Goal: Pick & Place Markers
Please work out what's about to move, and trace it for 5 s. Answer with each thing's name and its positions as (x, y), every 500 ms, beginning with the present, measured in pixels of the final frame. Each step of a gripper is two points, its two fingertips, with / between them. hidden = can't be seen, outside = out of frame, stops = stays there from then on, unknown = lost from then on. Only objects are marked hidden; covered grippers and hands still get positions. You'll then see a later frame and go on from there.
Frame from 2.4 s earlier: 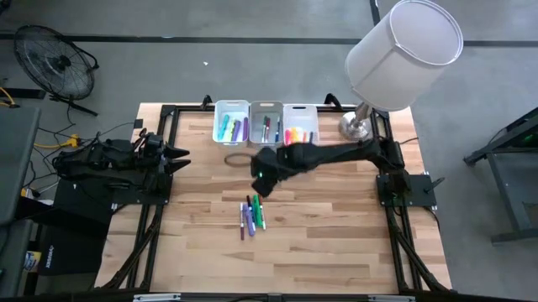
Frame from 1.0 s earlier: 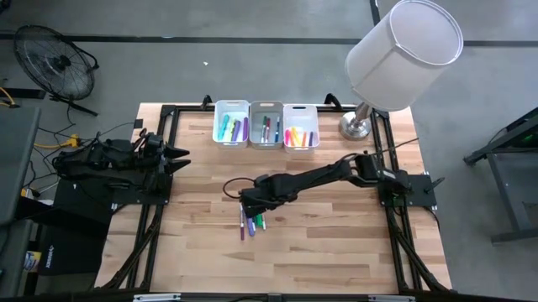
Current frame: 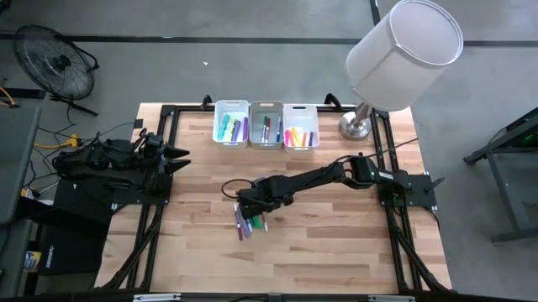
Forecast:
white marker with red cap: (264, 215) (268, 214) (272, 213) (278, 212) (278, 212) (278, 212) (277, 212) (277, 212) (269, 204) (268, 169) (266, 134)
robot's right gripper: (262, 212)/(268, 209) (270, 220)/(277, 217) (274, 217)/(281, 215) (280, 219)/(287, 216) (278, 219)/(285, 216) (277, 217)/(282, 216) (278, 216)/(279, 216) (278, 218)/(279, 218) (269, 206)/(270, 206) (260, 170)/(261, 169) (265, 141)/(266, 140)

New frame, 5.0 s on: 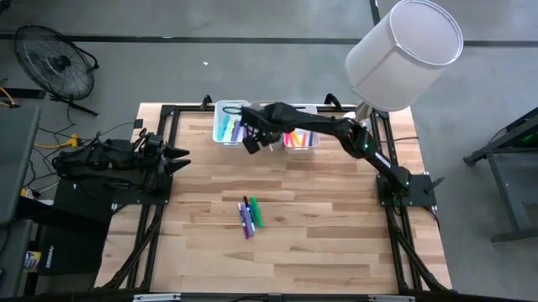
green marker: (256, 212) (256, 212) (256, 212) (256, 212) (256, 212) (257, 212) (257, 212) (257, 212) (260, 211) (263, 209) (268, 208)
robot's right gripper: (265, 141)/(266, 140) (267, 129)/(268, 128) (271, 131)/(272, 131) (268, 132)/(271, 131) (262, 139)/(265, 137) (257, 176)/(261, 174) (258, 196)/(266, 191) (252, 213)/(260, 208) (258, 215)/(266, 210) (265, 212)/(273, 206) (271, 209)/(278, 203)

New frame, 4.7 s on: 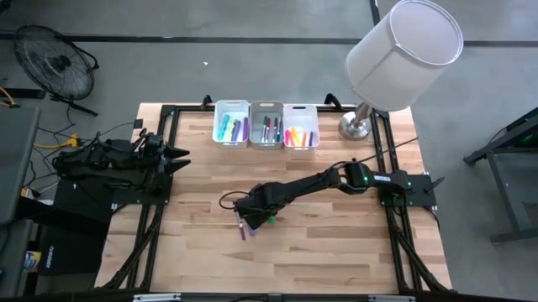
green marker: (265, 208) (271, 207) (272, 207) (271, 207) (271, 207) (271, 207) (271, 207) (271, 207) (271, 207) hidden (250, 175)
robot's left gripper: (190, 153)/(191, 161) (190, 153)/(191, 161) (190, 153)/(191, 161) (190, 153)/(191, 161) (190, 153)/(191, 161) (190, 153)/(191, 161) (190, 153)/(191, 161) (190, 153)/(191, 161) (189, 149)/(191, 157) (198, 154)/(199, 163) (211, 154)/(211, 163)
robot's right gripper: (267, 211)/(275, 205) (273, 208)/(279, 201) (272, 209)/(279, 203) (273, 214)/(278, 207) (273, 213)/(275, 210) (273, 213)/(275, 211) (273, 214)/(275, 212) (273, 214)/(275, 212) (273, 209)/(275, 207) (270, 198)/(272, 196) (254, 183)/(256, 180)

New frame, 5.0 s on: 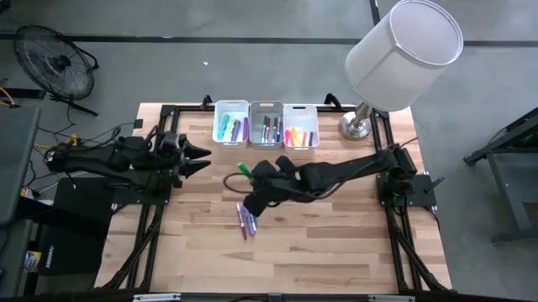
green marker: (250, 175) (230, 162) (228, 161) (228, 161) (229, 159) (227, 138) (229, 131) (232, 128) (236, 127) (241, 127) (241, 127)
robot's left gripper: (211, 154)/(211, 163) (224, 156)/(221, 166) (234, 158)/(231, 167) (233, 159)/(232, 162) (233, 156)/(233, 159) (228, 131)/(230, 133) (233, 116)/(235, 117) (233, 116)/(236, 116) (230, 117)/(238, 118) (229, 116)/(238, 118) (228, 111)/(237, 113)
robot's right gripper: (254, 183)/(256, 180) (233, 170)/(235, 167) (231, 170)/(233, 167) (231, 170)/(233, 167) (239, 171)/(247, 160) (274, 166)/(284, 156) (288, 174)/(298, 163) (298, 168)/(308, 156) (298, 154)/(308, 144) stops

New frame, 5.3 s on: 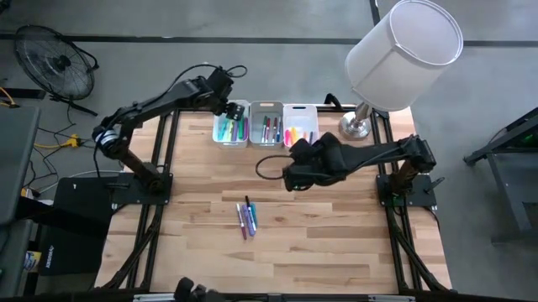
robot's left gripper: (226, 109)/(235, 112) (224, 114)/(233, 119) (220, 144)/(227, 149) (216, 171)/(222, 177) (216, 202)/(223, 209) (228, 215)/(224, 227) (234, 213)/(225, 221) (238, 216)/(228, 221) (242, 218)/(231, 222) (241, 215)/(232, 220) (232, 216)/(229, 219)
robot's right gripper: (299, 155)/(309, 146) (297, 179)/(306, 169) (297, 192)/(306, 182) (298, 203)/(305, 195) (300, 209)/(307, 200) (300, 213)/(307, 204) (300, 217)/(307, 208) stops

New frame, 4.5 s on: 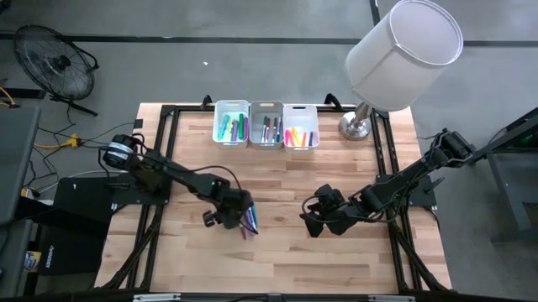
white marker with magenta cap: (240, 221) (238, 222) (240, 221) (243, 216) (245, 212) (251, 183) (260, 137) (265, 127) stops
robot's left gripper: (241, 215)/(232, 220) (232, 216)/(229, 219) (231, 217)/(231, 218) (233, 214)/(233, 215) (233, 212)/(232, 213) (254, 202)/(254, 202) (271, 143)/(271, 144) (269, 122)/(269, 122) (263, 121)/(264, 121) (262, 124)/(265, 124) (264, 127)/(266, 127)
robot's right gripper: (300, 216)/(307, 209) (300, 216)/(307, 209) (300, 216)/(307, 209) (301, 217)/(306, 209) (308, 212)/(313, 202) (309, 211)/(313, 201) (306, 199)/(312, 190) (308, 185)/(315, 177) (313, 179)/(321, 171) (335, 173)/(341, 163) (341, 171)/(346, 161)

